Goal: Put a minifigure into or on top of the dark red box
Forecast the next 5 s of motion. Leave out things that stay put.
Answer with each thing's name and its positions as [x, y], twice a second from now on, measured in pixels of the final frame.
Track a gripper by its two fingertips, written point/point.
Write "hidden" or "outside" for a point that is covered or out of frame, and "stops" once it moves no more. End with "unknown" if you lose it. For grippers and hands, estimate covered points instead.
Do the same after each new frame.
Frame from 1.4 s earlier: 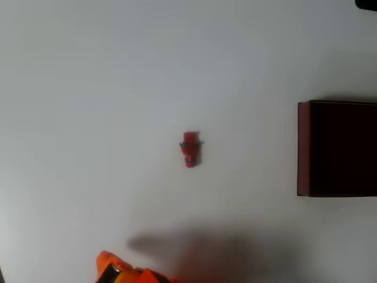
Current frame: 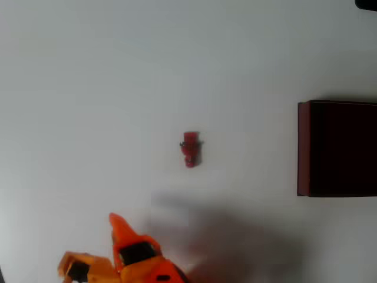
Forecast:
orange robot gripper: [112, 214]/[111, 220] [170, 210]/[154, 218] [200, 197]/[175, 202] [205, 176]/[179, 178] [206, 160]/[181, 161] [204, 151]/[183, 151] [197, 147]/[182, 148] [198, 145]/[183, 146] [199, 143]/[184, 144] [254, 145]/[238, 149] [309, 148]/[291, 153]

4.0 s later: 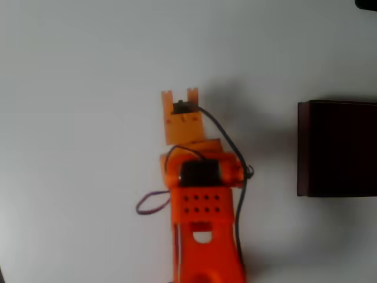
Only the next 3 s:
orange robot gripper: [199, 143]/[184, 144] [254, 145]/[238, 149] [309, 148]/[291, 153] [301, 168]/[285, 174] [200, 213]/[190, 220] [99, 259]/[95, 265] [94, 265]/[90, 271]

